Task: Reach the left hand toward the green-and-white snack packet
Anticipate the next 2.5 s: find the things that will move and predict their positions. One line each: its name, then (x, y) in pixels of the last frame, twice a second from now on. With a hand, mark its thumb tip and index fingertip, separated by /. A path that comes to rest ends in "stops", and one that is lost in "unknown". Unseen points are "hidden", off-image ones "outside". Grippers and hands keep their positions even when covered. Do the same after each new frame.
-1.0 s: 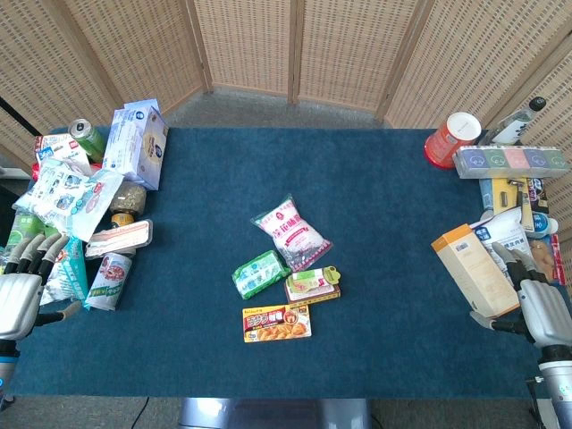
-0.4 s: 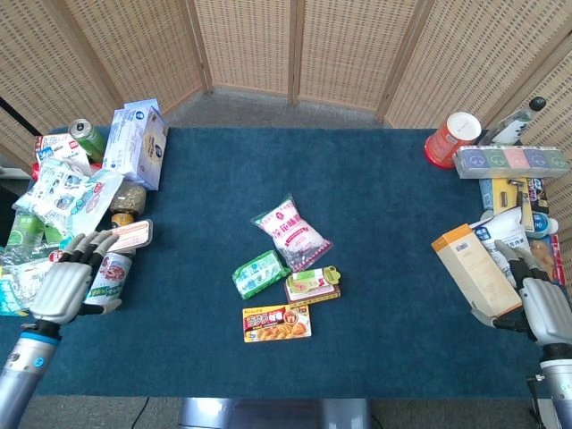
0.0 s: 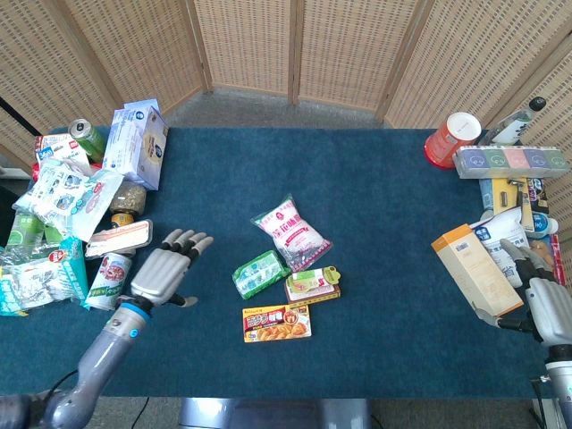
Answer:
green-and-white snack packet: (261, 274) (261, 274) (263, 270) (264, 265) (258, 246) (248, 223)
left robot hand: (197, 299)/(213, 239) (249, 301)/(269, 244) (253, 290)/(272, 238) (256, 284)/(270, 241) (252, 268)/(263, 223) (242, 248)/(251, 199)

